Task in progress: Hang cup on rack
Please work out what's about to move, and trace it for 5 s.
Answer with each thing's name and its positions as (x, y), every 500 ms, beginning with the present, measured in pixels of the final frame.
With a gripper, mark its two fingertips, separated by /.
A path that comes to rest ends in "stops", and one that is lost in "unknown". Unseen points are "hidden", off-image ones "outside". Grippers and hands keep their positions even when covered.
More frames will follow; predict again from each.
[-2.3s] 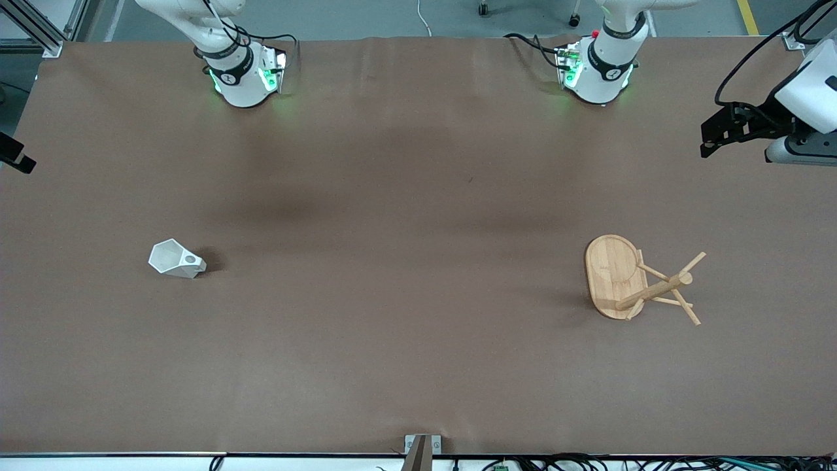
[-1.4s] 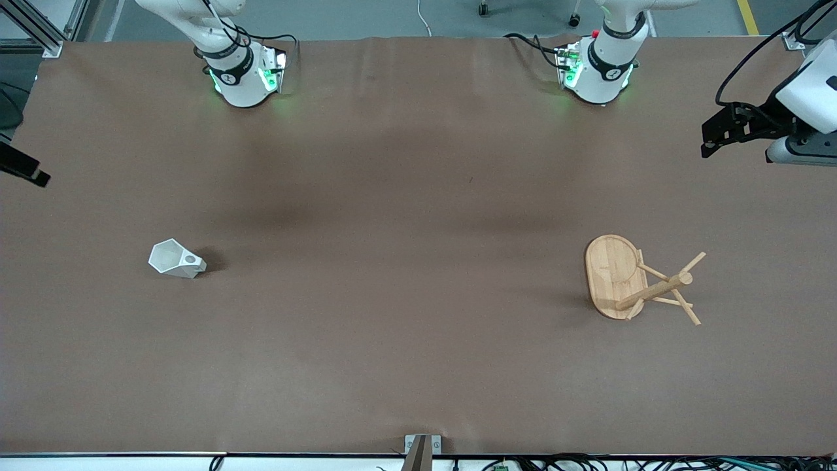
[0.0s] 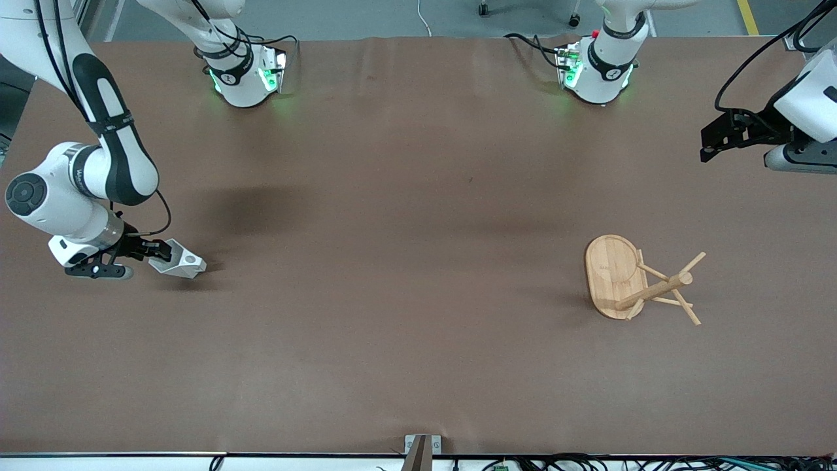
white faceted cup: (175, 259) (166, 255) (158, 251) (177, 238) (255, 203) (328, 172) (373, 159) (378, 148) (377, 137) stops
robot's left gripper: (705, 157)/(763, 161) (703, 160)/(761, 164) (702, 160)/(760, 164) (691, 149)/(748, 155) (639, 138)/(694, 152) (481, 101)/(524, 135) (409, 78)/(441, 119) (393, 107)/(414, 151) (386, 108)/(405, 151) (387, 119)/(402, 151) (386, 122)/(400, 155)
robot's right gripper: (139, 257)/(166, 258) (156, 259)/(166, 259) (154, 260)/(155, 260) (147, 242)/(148, 242) (247, 208)/(248, 207) (329, 174)/(329, 173) (373, 163)/(374, 162) (374, 150)/(375, 149) (373, 143)/(374, 142) (372, 141)/(372, 141) (366, 144)/(371, 139)

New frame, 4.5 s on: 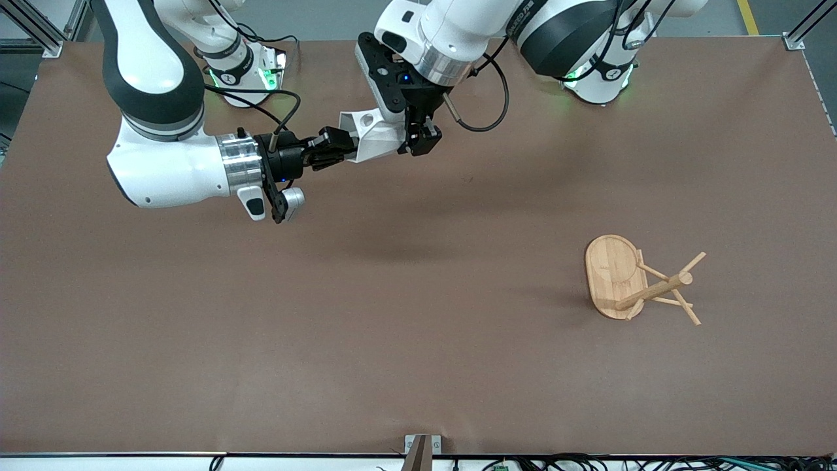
white faceted cup: (375, 136) (374, 140) (408, 167) (442, 196) (477, 224) (530, 234) (583, 243) (593, 256) (610, 265) (622, 269) (633, 281)
robot's left gripper: (387, 119)/(402, 151) (386, 122)/(400, 155) (388, 128)/(403, 160) (409, 153)/(432, 182) (466, 193)/(500, 212) (519, 208)/(554, 221) (570, 216)/(602, 226) (582, 230)/(611, 242) (597, 240)/(627, 251) (612, 245)/(642, 255) (610, 244)/(643, 256)
robot's right gripper: (372, 141)/(372, 141) (366, 144)/(371, 139) (308, 177)/(322, 168) (181, 219)/(207, 219) (30, 227)/(81, 232) outside/(31, 164) outside/(36, 168) outside/(43, 166) stops

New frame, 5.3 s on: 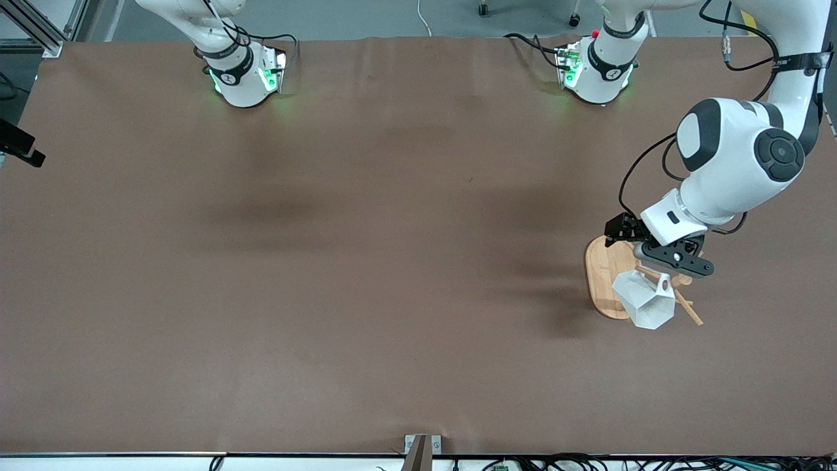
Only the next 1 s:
robot's left gripper: (610, 243)/(649, 257) (627, 239)/(670, 249) (689, 183)/(746, 191)

